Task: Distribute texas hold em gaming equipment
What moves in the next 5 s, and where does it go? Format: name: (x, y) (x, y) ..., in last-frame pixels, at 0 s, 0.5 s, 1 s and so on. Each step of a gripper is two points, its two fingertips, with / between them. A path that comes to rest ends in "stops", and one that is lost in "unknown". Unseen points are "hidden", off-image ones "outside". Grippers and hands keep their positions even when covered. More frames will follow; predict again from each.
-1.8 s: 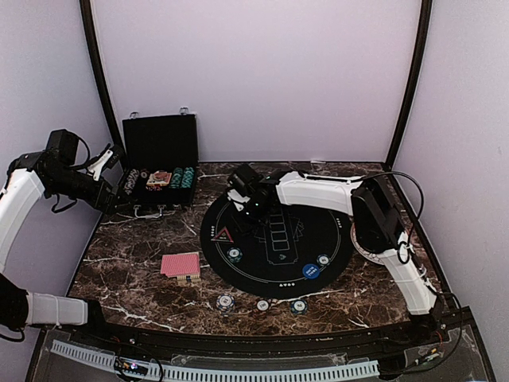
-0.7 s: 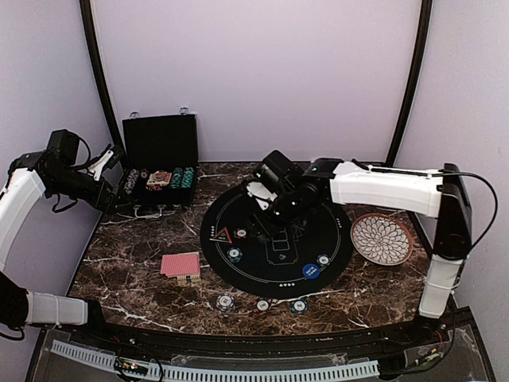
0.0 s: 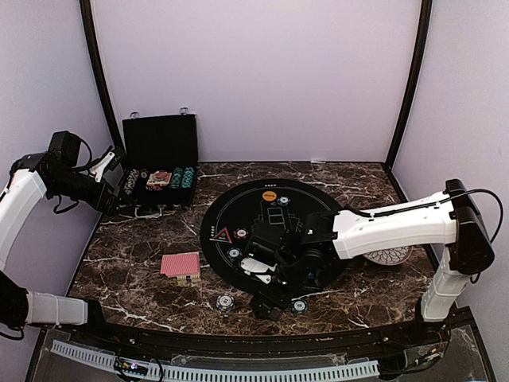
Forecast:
robot's right gripper: (258, 317)/(276, 289) (260, 320)/(273, 296) (258, 316)/(269, 296) (259, 313)/(266, 301) (259, 303)/(266, 291) (279, 213)/(290, 208) (295, 206)/(305, 204) (291, 201)/(301, 199) (292, 202)/(302, 201) (290, 205)/(306, 202) (276, 208)/(298, 199)

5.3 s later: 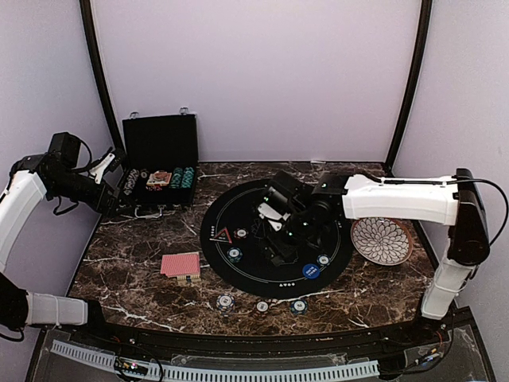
red and black poker chips: (262, 307) hidden hidden hidden hidden hidden hidden hidden hidden hidden (297, 280)
robot's right gripper: (264, 258)/(287, 239) (259, 310)/(276, 282) (257, 320)/(272, 293) (256, 319)/(268, 297) (257, 317)/(264, 303) (257, 318)/(265, 305) (259, 318)/(265, 307) (260, 310)/(267, 299) (285, 289)/(294, 280) (294, 286)/(304, 278) (287, 276)/(300, 266)

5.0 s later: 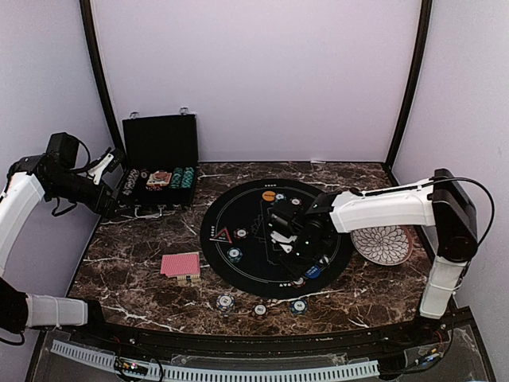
robot's right gripper: (287, 276)/(300, 266) (238, 286)/(257, 264) (225, 307)/(240, 279) (221, 312)/(234, 285) (221, 313)/(231, 290) (224, 309)/(229, 296) (224, 307)/(229, 295) (238, 282)/(245, 271) (251, 266)/(259, 257) (244, 271)/(252, 263) (240, 278)/(247, 269)

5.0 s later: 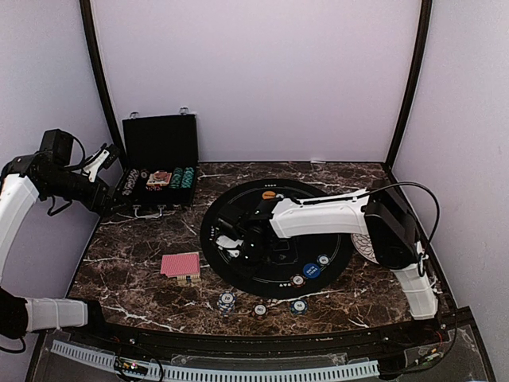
robot's right gripper: (239, 279)/(247, 269) (237, 284)/(249, 269) (236, 270)/(250, 251) (223, 306)/(237, 278) (223, 313)/(234, 284) (223, 317)/(233, 290) (222, 315)/(230, 294) (223, 311)/(228, 298) (223, 311)/(227, 298) (223, 308)/(227, 296) (226, 271)/(233, 259)

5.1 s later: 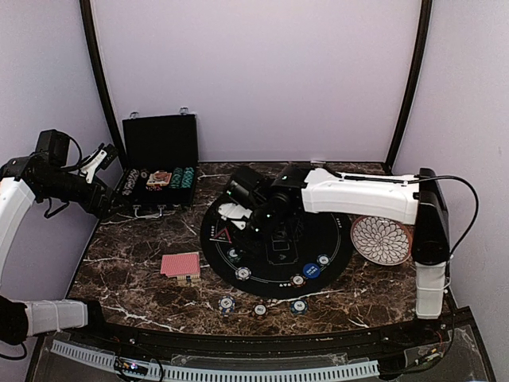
robot's right gripper: (239, 252)/(247, 242) (270, 213)/(280, 207) (263, 209)/(273, 205) (266, 210)/(275, 206) (262, 209)/(275, 204) (248, 216)/(267, 204) (229, 308)/(245, 278) (226, 317)/(238, 288) (222, 318)/(233, 291) (222, 318)/(229, 295) (223, 317)/(228, 300)

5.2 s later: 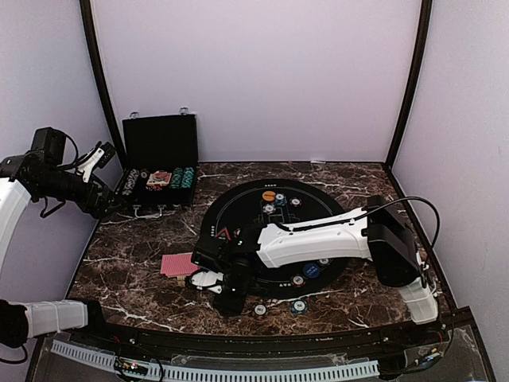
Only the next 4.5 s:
robot's left gripper: (107, 188)/(125, 204) (107, 188)/(125, 205) (107, 188)/(125, 205) (107, 188)/(125, 205) (108, 189)/(126, 205) (110, 191)/(127, 208) (112, 193)/(129, 210) (117, 198)/(132, 215) (123, 205)/(136, 222) (124, 209)/(137, 226)
robot's right gripper: (224, 315)/(228, 302) (224, 315)/(228, 302) (224, 316)/(229, 301) (225, 315)/(229, 303) (226, 314)/(230, 302) (236, 286)/(242, 274) (278, 261)/(288, 254) (279, 266)/(289, 259) (279, 270)/(288, 263) (274, 270)/(290, 258)

